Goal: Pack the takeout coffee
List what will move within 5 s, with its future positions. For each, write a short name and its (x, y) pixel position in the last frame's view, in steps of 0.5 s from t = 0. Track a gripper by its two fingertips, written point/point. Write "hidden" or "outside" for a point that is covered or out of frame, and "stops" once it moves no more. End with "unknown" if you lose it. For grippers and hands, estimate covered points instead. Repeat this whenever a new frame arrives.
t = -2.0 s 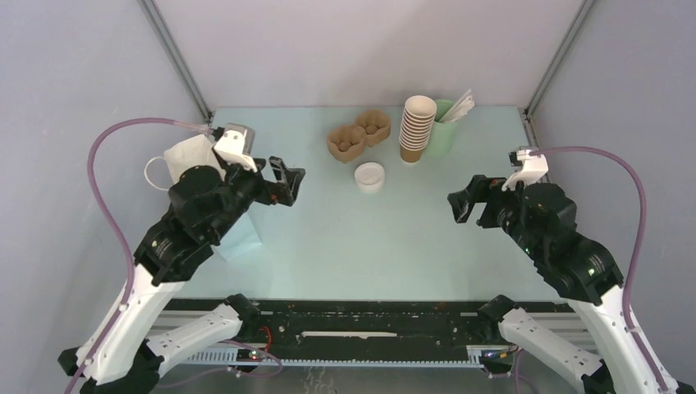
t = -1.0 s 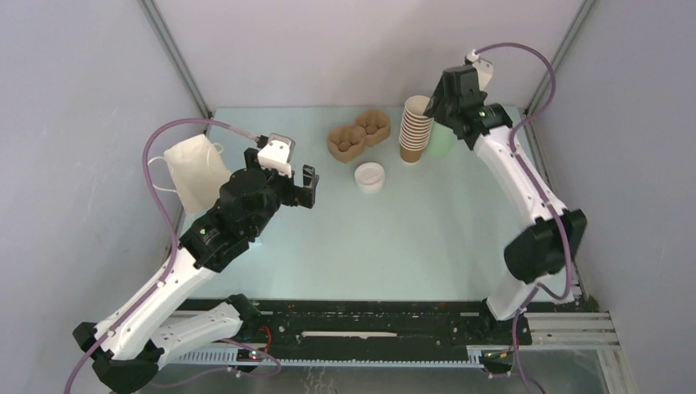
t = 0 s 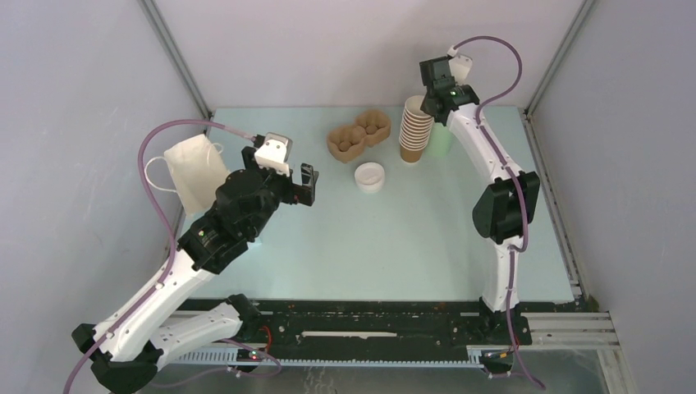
brown paper cup: (419, 115) (419, 115) (419, 115) (419, 113) (420, 106) (415, 113) (382, 206) (374, 242) stops
robot's right gripper: (435, 107)/(442, 110) (437, 103)/(439, 104) (436, 104)/(443, 107) (438, 108)/(439, 109) (438, 100)/(438, 100) (441, 91)/(441, 91) (385, 209)/(385, 209) (382, 227)/(382, 227) (381, 231)/(396, 226) (380, 161)/(398, 163) (383, 169)/(390, 169)

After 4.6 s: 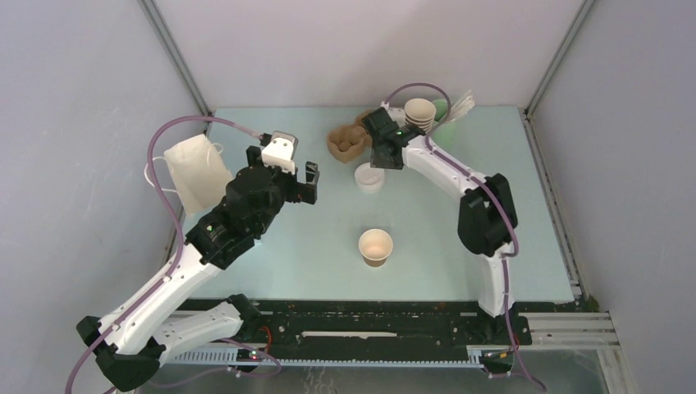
white cup lid: (370, 174) (370, 174) (370, 174) (370, 174) (370, 174) (370, 172) (372, 172) (371, 168) (366, 162) (359, 180) (354, 199)
robot's left gripper: (281, 162)/(317, 171) (281, 162)/(317, 171) (281, 162)/(317, 171) (281, 162)/(317, 171) (281, 162)/(317, 171) (281, 162)/(317, 171) (281, 162)/(317, 171) (288, 163)/(323, 174) (308, 167)/(341, 177) (304, 171)/(332, 169) (329, 198)/(344, 197)
robot's right gripper: (381, 164)/(392, 165) (384, 170)/(389, 170) (383, 169)/(386, 169) (385, 169)/(386, 169) (386, 169)/(386, 169) (387, 169)/(387, 169) (388, 168)/(388, 168) (389, 165)/(389, 165) (385, 163)/(385, 163) (378, 173)/(378, 173) (369, 194)/(369, 194)

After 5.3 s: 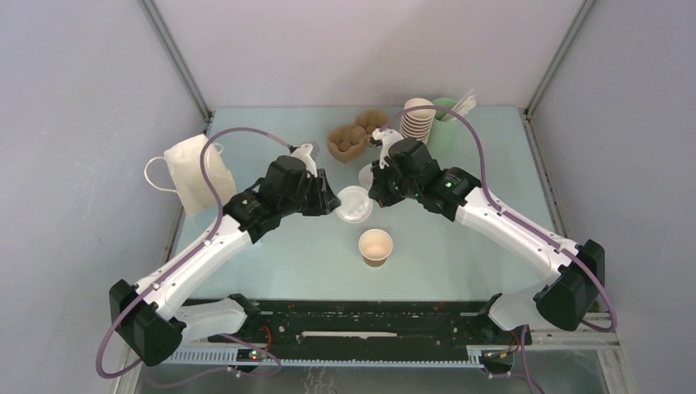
white cup lid: (353, 205) (333, 213) (298, 224) (291, 227) (289, 227) (289, 227) (289, 227) (313, 218) (357, 184) (370, 173) (370, 173)
robot's left gripper: (331, 202)/(339, 202) (335, 206)/(336, 206) (321, 197)/(337, 197) (302, 214)/(319, 214) (300, 222)/(311, 222) (305, 223)/(309, 223) (305, 226)/(306, 226) (328, 198)/(328, 198) (363, 167)/(363, 167) stops
robot's right gripper: (370, 195)/(370, 195) (371, 200)/(371, 200) (379, 191)/(386, 188) (383, 199)/(390, 196) (390, 203)/(397, 201) (391, 206)/(398, 204) (390, 207)/(397, 205) (385, 211)/(401, 205) (377, 192)/(394, 182) (367, 185)/(384, 178) (361, 184)/(381, 174)

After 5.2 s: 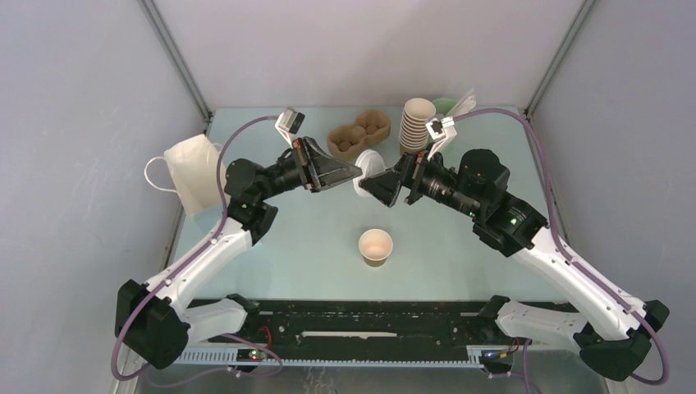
white cup lid: (370, 173) (372, 173) (377, 175) (377, 196) (377, 220) (376, 244) stops
robot's left gripper: (361, 170)/(361, 170) (361, 171)/(361, 171) (362, 176)/(360, 174) (307, 201)/(323, 193) (322, 236)/(339, 228) stops
robot's right gripper: (360, 182)/(381, 173) (361, 179)/(382, 171) (363, 180)/(385, 173) (374, 209)/(398, 200) (363, 242)/(385, 230) (364, 248)/(387, 234) stops

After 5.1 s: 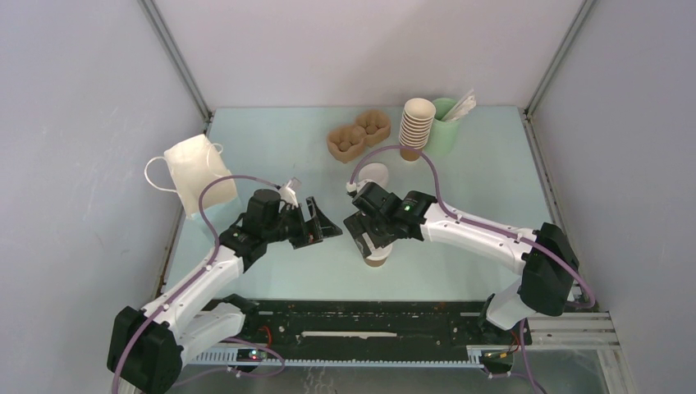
robot's left gripper: (323, 238)/(341, 231) (322, 239)/(340, 232) (322, 239)/(340, 232) (324, 241)/(342, 234) (332, 248)/(351, 242) (316, 220)/(341, 217) (350, 240)/(366, 238) (354, 251)/(361, 248) stops
robot's right gripper: (363, 250)/(388, 233) (363, 250)/(389, 234) (363, 250)/(389, 233) (363, 248)/(389, 232) (371, 232)/(397, 220) (381, 227)/(405, 218) (403, 238)/(412, 239) (397, 233)/(401, 235) (393, 234)/(397, 236) (391, 238)/(395, 240) (391, 240)/(394, 242)

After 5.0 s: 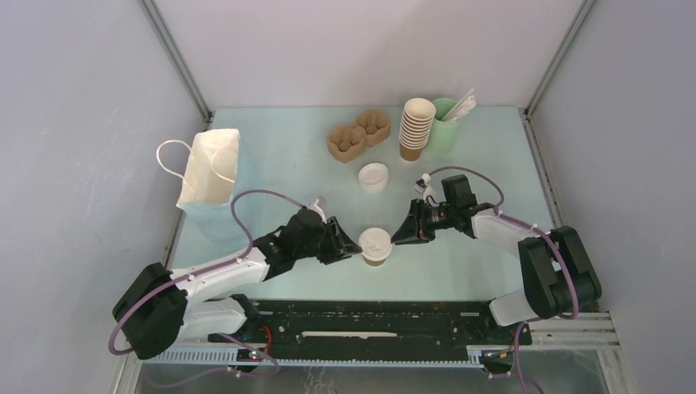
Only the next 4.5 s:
robot's left gripper: (351, 253)/(360, 249) (354, 250)/(361, 247) (348, 249)/(358, 246) (344, 243)/(358, 241) (347, 215)/(370, 214) (345, 234)/(369, 233) (355, 236)/(375, 234) (364, 224)/(388, 224) (338, 217)/(359, 217) (341, 249)/(352, 247)
robot's right gripper: (391, 240)/(394, 242) (390, 242)/(393, 243) (388, 238)/(392, 240) (387, 232)/(395, 234) (384, 261)/(395, 261) (386, 227)/(398, 232) (377, 239)/(384, 241) (371, 252)/(379, 254) (396, 234)/(405, 238) (390, 237)/(394, 240)

